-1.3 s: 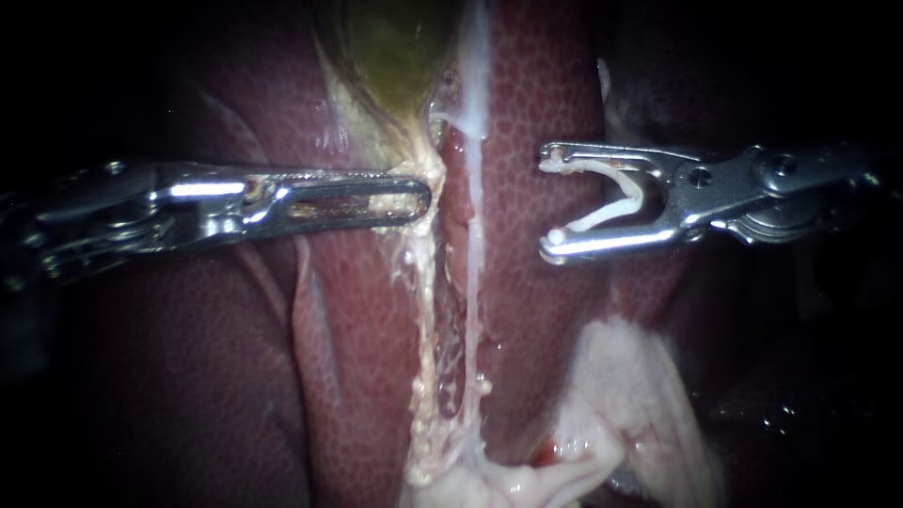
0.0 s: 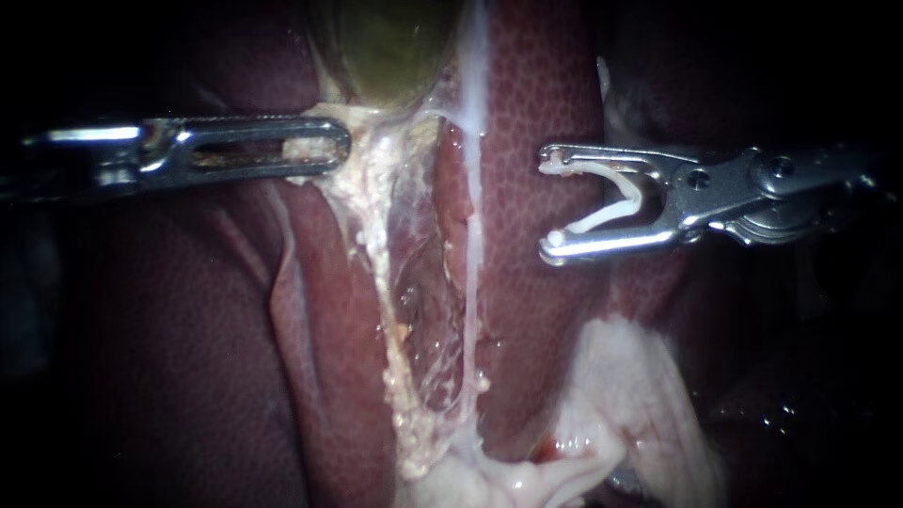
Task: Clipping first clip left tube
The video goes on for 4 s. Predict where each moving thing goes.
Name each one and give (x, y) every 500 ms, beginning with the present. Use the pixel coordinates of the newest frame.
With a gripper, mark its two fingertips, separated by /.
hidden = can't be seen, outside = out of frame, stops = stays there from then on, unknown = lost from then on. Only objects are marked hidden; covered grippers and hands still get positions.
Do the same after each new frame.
white surgical clip: (595, 200) (595, 200) (547, 239) (497, 280) (450, 321) (409, 358) (394, 382) (374, 384) (365, 374)
cream-colored tissue duct: (384, 289) (377, 283) (377, 282) (374, 282) (371, 282) (368, 282) stops
left gripper: (350, 144)/(347, 137) (337, 132)/(334, 126) stops
right gripper: (540, 155)/(540, 253) (540, 156)/(540, 254) (495, 193)/(495, 290) (452, 234)/(449, 328) (412, 275)/(405, 365) (374, 314)/(367, 399) (344, 343)/(353, 428) (322, 344)/(334, 425) (313, 371)/(317, 391)

